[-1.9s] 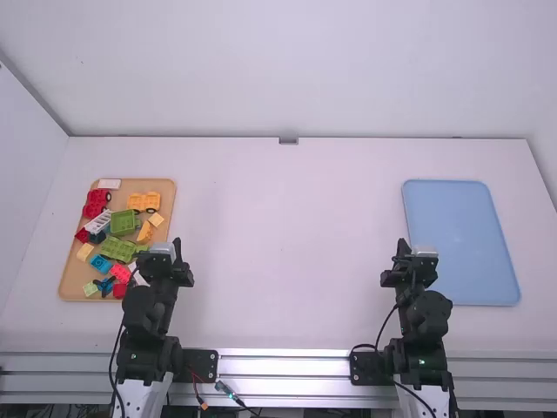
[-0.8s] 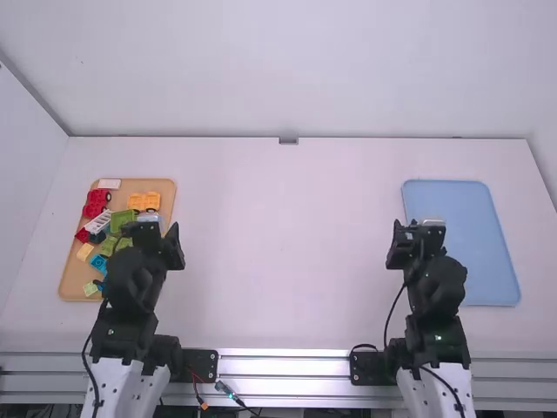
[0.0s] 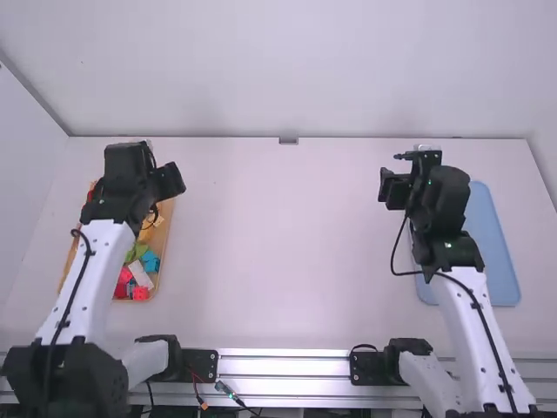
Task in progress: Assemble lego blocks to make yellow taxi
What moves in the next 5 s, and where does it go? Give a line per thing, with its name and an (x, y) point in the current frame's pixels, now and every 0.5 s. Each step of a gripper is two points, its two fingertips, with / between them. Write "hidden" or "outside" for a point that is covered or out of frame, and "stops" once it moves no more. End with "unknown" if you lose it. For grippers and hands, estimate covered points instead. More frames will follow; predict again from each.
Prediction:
yellow wheeled car base: hidden (144, 202) (144, 202) (144, 202) (144, 202) (144, 202) (144, 203) (144, 205) (149, 184) (189, 169) (254, 185)
robot's left gripper: (148, 183)/(178, 172) (130, 171)/(158, 148) (141, 189)/(162, 164) (147, 209)/(161, 182) (148, 215)/(156, 188) (147, 213)/(152, 191) (147, 216)/(153, 191) (149, 211)/(152, 196) (134, 194)/(140, 179) (191, 158)/(206, 146) (249, 200)/(263, 210)
robot's right gripper: (383, 169)/(417, 167) (374, 152)/(414, 150) (372, 154)/(412, 151) (372, 153)/(412, 150) (372, 151)/(412, 148) (372, 151)/(412, 148) (372, 151)/(412, 148) (372, 151)/(412, 148) (372, 151)/(412, 149) stops

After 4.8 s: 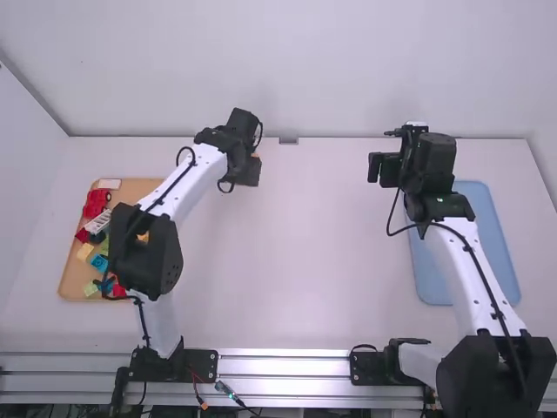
yellow wheeled car base: (244, 165) (270, 214) (285, 246) (282, 251) stops
robot's left gripper: (233, 174)/(252, 176) (262, 223)/(267, 238) (281, 241)/(281, 259) (274, 237)/(274, 268) (263, 219)/(266, 251) (138, 194)/(172, 204) (62, 232)/(103, 227) (65, 235)/(97, 243) (61, 244)/(87, 252) (69, 247)/(92, 255) (81, 250)/(94, 255)

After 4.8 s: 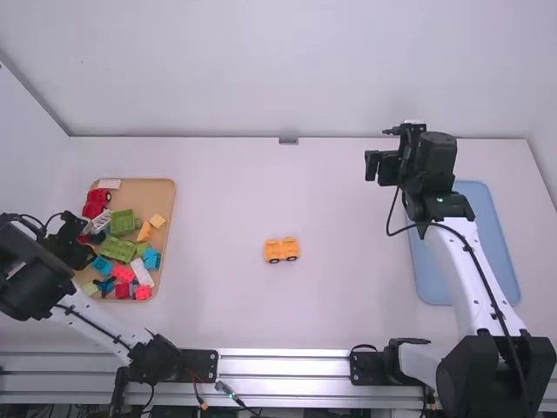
pale yellow rounded brick: (86, 252) (84, 242) (83, 232) (131, 219) (211, 217) (230, 234) (242, 247) stops
robot's left gripper: (78, 251)/(96, 257) (85, 251)/(93, 253) (71, 238)/(80, 238) (109, 213)/(119, 216) (232, 220)/(233, 230) (241, 239)/(241, 248) (244, 245)/(244, 255) (244, 237)/(243, 268) (248, 225)/(245, 258) (248, 225)/(248, 259) (249, 236)/(248, 268)
robot's right gripper: (367, 153)/(406, 150) (365, 153)/(404, 149) (365, 153)/(404, 149) (365, 155)/(404, 151) (363, 165)/(401, 158) (351, 171)/(386, 156) (351, 171)/(385, 156) (351, 172)/(385, 156) (347, 173)/(381, 157) (312, 230)/(327, 196) (304, 258)/(308, 225)

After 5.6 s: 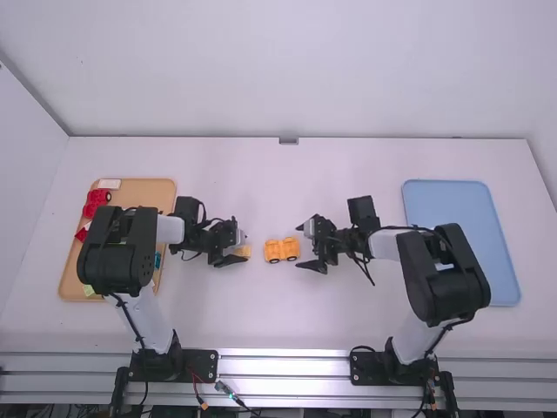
pale yellow rounded brick: (242, 251) (243, 250) (243, 250) (243, 250) (243, 248) (243, 247) (243, 243) (243, 244) (253, 236) (261, 239) (270, 244)
robot's left gripper: (246, 238)/(247, 259) (244, 241)/(245, 258) (245, 239)/(246, 257) (247, 246)/(247, 257) (248, 245)/(248, 254) (248, 246)/(248, 255) (247, 240)/(248, 249) (248, 241)/(249, 250) (259, 232)/(260, 241) (264, 233)/(265, 243) (275, 239)/(275, 249)
robot's right gripper: (296, 264)/(296, 230) (294, 265)/(294, 231) (294, 265)/(294, 231) (294, 266)/(294, 231) (294, 266)/(294, 231) (284, 264)/(283, 232) (283, 260)/(282, 237) stops

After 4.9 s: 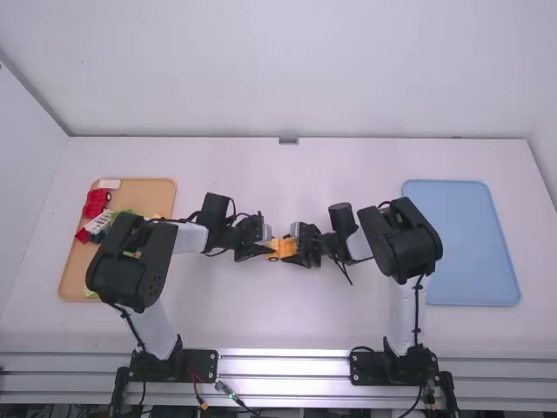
robot's left gripper: (274, 241)/(275, 250) (277, 244)/(277, 253) (278, 243)/(278, 252) (278, 241)/(278, 251) (278, 230)/(278, 261) (276, 220)/(276, 252) (275, 238)/(275, 238) (276, 242)/(276, 242) (276, 244)/(276, 244) (275, 244)/(275, 244) (264, 191)/(270, 220)

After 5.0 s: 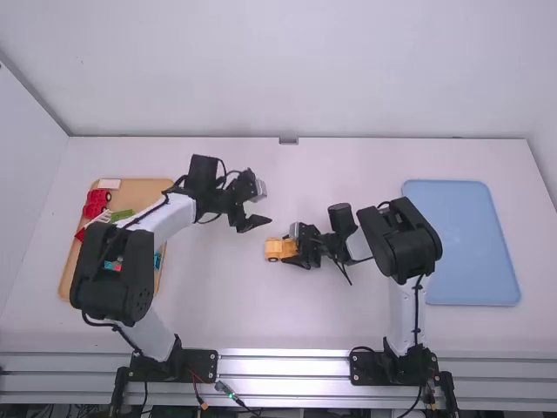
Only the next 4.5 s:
robot's left gripper: (264, 191)/(270, 220) (236, 182)/(258, 200) (200, 195)/(232, 198) (150, 196)/(184, 187) (142, 197)/(174, 184) (142, 201)/(169, 178) (141, 213)/(167, 191) (145, 215)/(164, 196) (149, 220)/(165, 204) (152, 222)/(166, 208)
robot's right gripper: (282, 259)/(284, 239) (286, 262)/(291, 233) (306, 256)/(317, 225) (310, 245)/(322, 212) stops

